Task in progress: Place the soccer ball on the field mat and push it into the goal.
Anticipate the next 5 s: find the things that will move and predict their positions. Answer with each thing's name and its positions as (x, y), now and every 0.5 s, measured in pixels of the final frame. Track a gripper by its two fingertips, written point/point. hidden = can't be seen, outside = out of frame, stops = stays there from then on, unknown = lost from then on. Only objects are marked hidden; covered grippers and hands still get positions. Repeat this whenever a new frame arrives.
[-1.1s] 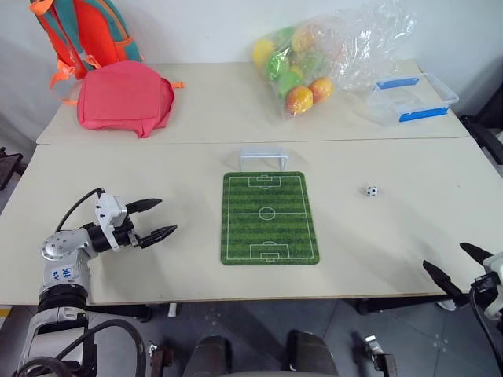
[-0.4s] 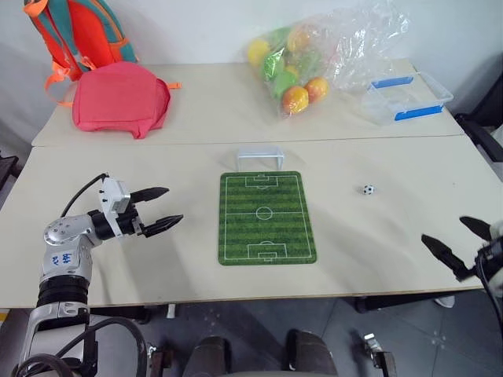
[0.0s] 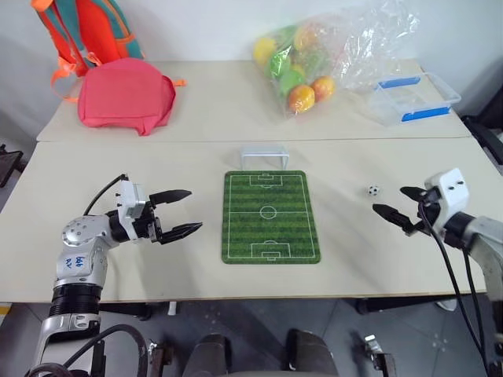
small soccer ball: (373, 191) (369, 188) (366, 186) (323, 202) (276, 234) (259, 247) (260, 251) (260, 251) (260, 248) (260, 220) (266, 144)
green soccer field mat: (270, 217) (266, 216) (264, 216) (263, 216) (264, 216) (264, 216) (264, 216) (264, 216) (262, 214) (263, 207) (264, 207)
white toy goal: (264, 157) (261, 156) (257, 156) (255, 156) (257, 156) (257, 156) (257, 156) (257, 156) (255, 154) (256, 148) (258, 148)
left gripper: (193, 192)/(203, 224) (192, 197)/(203, 229) (190, 192)/(203, 225) (191, 201)/(201, 233) (189, 212)/(197, 245) (189, 214)/(196, 247) (189, 209)/(197, 242) (190, 205)/(198, 238) (192, 208)/(199, 242) (192, 207)/(199, 240) (194, 200)/(202, 232)
right gripper: (373, 206)/(400, 189) (351, 193)/(374, 180) (357, 188)/(365, 182) (315, 207)/(321, 197) (271, 241)/(272, 229) (253, 255)/(254, 240) (253, 258)/(253, 236) (250, 247)/(249, 225) (257, 264)/(258, 260) (258, 235)/(258, 231) (281, 185)/(281, 181)

